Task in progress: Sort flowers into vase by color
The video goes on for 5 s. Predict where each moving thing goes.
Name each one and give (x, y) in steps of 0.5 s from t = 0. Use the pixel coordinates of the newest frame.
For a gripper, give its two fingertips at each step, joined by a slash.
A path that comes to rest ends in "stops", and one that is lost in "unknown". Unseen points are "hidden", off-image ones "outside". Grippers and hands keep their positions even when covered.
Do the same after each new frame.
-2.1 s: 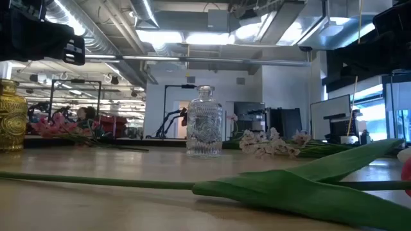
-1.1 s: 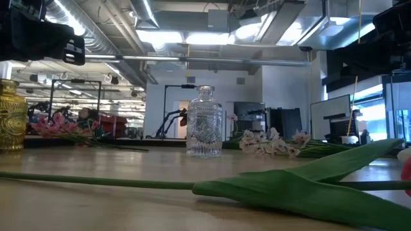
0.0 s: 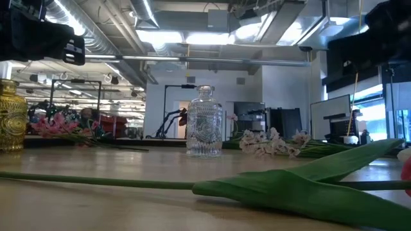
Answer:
white blossom sprig: (297, 146) (297, 146) (297, 146) (294, 146) (271, 96) (238, 31) (209, 5) (199, 11) (193, 33) (184, 42) (184, 42)
robot's right gripper: (328, 46)/(328, 47) (325, 87)/(325, 88) (345, 138)/(337, 136) (328, 154)/(323, 151) (304, 144)/(304, 144) (224, 8)/(224, 8) outside (195, 5)/(195, 6) (200, 25)/(202, 32) (229, 6)/(231, 19) outside

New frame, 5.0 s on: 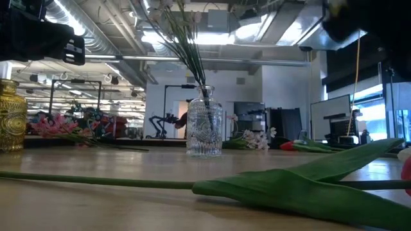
white tulip: (405, 155) (404, 155) hidden hidden hidden (214, 12) (211, 21) (208, 31) (205, 42) (204, 45) (203, 46)
robot's left gripper: (71, 32)/(68, 31) (71, 32)/(68, 31) (71, 32)/(68, 31) (71, 32)/(68, 31) (71, 32)/(68, 31) (70, 24)/(68, 23) outside outside outside outside outside
robot's right gripper: outside outside (391, 153)/(393, 153) outside outside outside outside (203, 16)/(206, 19) (239, 5)/(247, 22) (307, 75)/(316, 72) (305, 133)/(315, 129)

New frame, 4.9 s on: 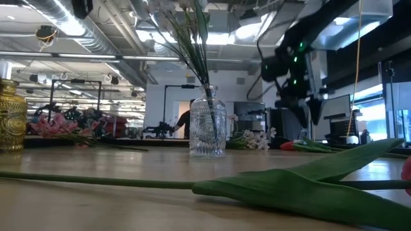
light blue tulip: (319, 146) (319, 146) (308, 141) (268, 68) (227, 12) (216, 12) (217, 20) (216, 27) (213, 34) (209, 40) (208, 42)
robot's left gripper: outside (131, 0)/outside (132, 1)/(132, 1) outside outside outside outside outside outside outside outside
robot's right gripper: (305, 128)/(315, 125) (309, 150)/(319, 147) (303, 147)/(304, 147) (258, 63)/(258, 64) outside outside outside (212, 0)/(212, 1) (218, 15)/(221, 27) outside/(261, 6) (252, 99)/(258, 100)

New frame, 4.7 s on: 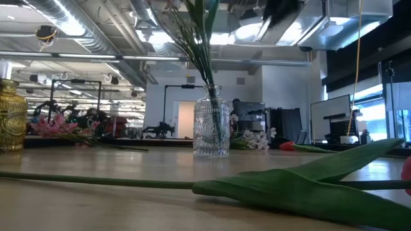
white blossom sprig: (243, 140) (243, 140) (243, 140) (244, 130) (239, 106) (231, 80) (224, 65) (219, 64) (220, 65) (206, 35) (196, 20)
robot's left gripper: outside outside outside (115, 19)/(116, 17) (109, 38)/(113, 33) (145, 80)/(147, 74) (173, 100)/(175, 91) (193, 103)/(195, 93) (194, 98)/(195, 94) (186, 79)/(186, 78) (181, 14)/(181, 14)
robot's right gripper: (262, 26)/(268, 33) (249, 125)/(255, 125) (244, 142)/(247, 140) (249, 141)/(249, 141) (244, 70)/(244, 70) (240, 55)/(240, 55) (239, 59)/(239, 59) (234, 56)/(234, 56) (235, 57)/(235, 57) (233, 45)/(235, 45) outside

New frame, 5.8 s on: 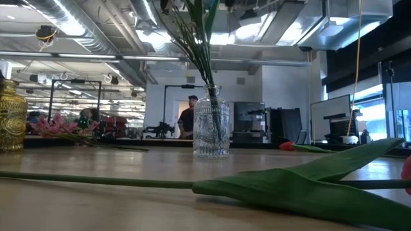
white blossom sprig: (189, 39) (189, 39) (189, 39) (188, 39) (187, 39) (186, 39) (185, 39) (188, 39) (204, 40) (215, 41) (220, 43)
white tulip: (202, 45) (202, 45) (201, 45) (200, 45) (198, 45) (196, 45) (195, 45) (197, 45) (208, 46) (214, 48) (218, 49)
light blue tulip: (208, 42) (208, 42) (208, 42) (206, 42) (204, 42) (202, 42) (201, 42) (202, 43) (212, 44) (219, 45) (224, 46)
white blossom sprig: (183, 6) hidden hidden hidden hidden (232, 16) (229, 18) (225, 26) (227, 41) (232, 44) (234, 44)
robot's right gripper: outside outside outside (234, 5)/(234, 6) (231, 15)/(231, 16) (226, 19)/(226, 20) (225, 15)/(225, 16) (215, 32)/(216, 33) (214, 70)/(215, 72) (220, 63)/(224, 69) (222, 58)/(226, 67)

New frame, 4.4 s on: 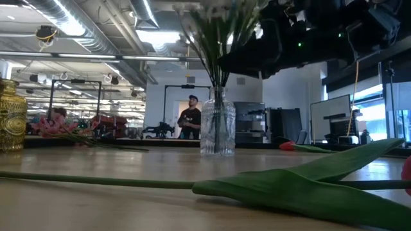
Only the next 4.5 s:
pink blossom sprig: (76, 133) (76, 133) (76, 133) (76, 133) (76, 133) (76, 133) (76, 133) (82, 133) (132, 85) (125, 31)
robot's left gripper: outside outside outside outside (110, 70)/(117, 66) (91, 117)/(102, 118) (82, 131)/(93, 132) (95, 148)/(99, 148) (133, 98)/(133, 98) (137, 23)/(137, 22)
robot's right gripper: (218, 64)/(222, 69) (222, 62)/(226, 70) (232, 47)/(235, 58) (275, 47)/(277, 56) (290, 37)/(300, 45) (288, 21)/(296, 30) (276, 38)/(283, 45) (261, 52)/(267, 58) (260, 40)/(264, 46) (269, 9)/(268, 19)

